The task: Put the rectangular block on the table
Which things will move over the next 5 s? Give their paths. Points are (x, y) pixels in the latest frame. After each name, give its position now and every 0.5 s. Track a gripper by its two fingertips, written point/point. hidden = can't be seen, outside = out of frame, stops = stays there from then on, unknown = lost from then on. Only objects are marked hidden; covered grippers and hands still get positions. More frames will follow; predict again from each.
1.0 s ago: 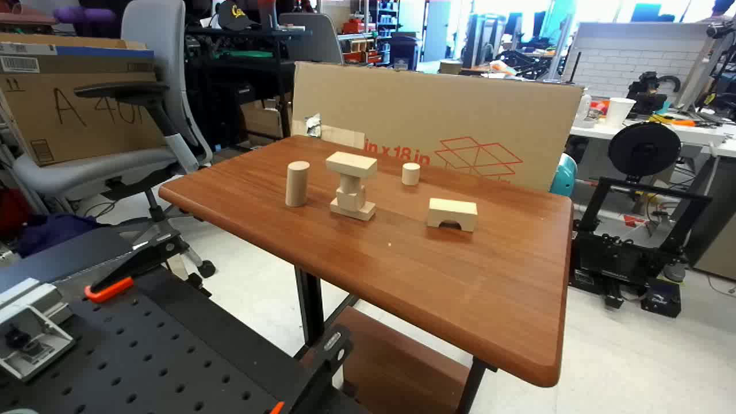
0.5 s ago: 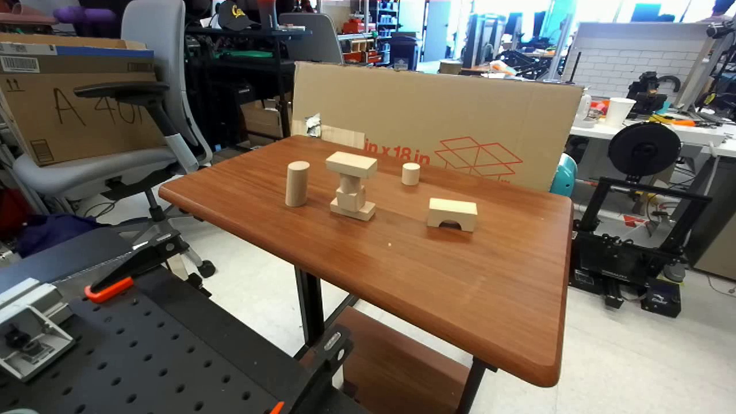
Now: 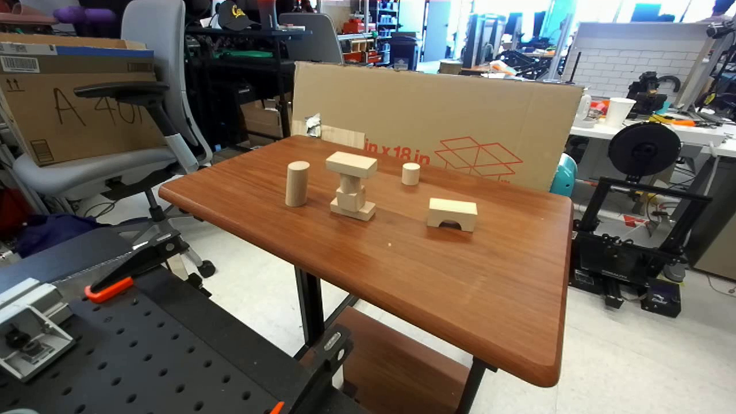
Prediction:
gripper: outside outside outside (355, 19)/(285, 25) (363, 69)/(298, 67) (366, 104)/(306, 98) (367, 127)/(307, 119) (373, 146)/(313, 136) (376, 162)/(318, 150) (381, 164)/(322, 152) (383, 161)/(324, 149)

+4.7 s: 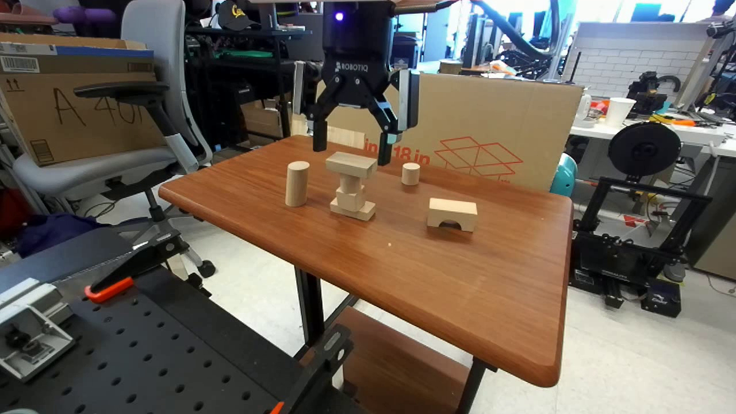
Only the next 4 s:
flat rectangular wooden block: (351, 164) (350, 164) (348, 164) (347, 164) (350, 147) (356, 115) (357, 116) (355, 138) (353, 160)
gripper: (381, 164)/(322, 152) (383, 160)/(324, 148) (379, 167)/(322, 155) (368, 178)/(329, 169) (373, 165)/(334, 158) (381, 115)/(342, 112) (375, 131)/(342, 128) (370, 161)/(341, 157) (374, 164)/(341, 160)

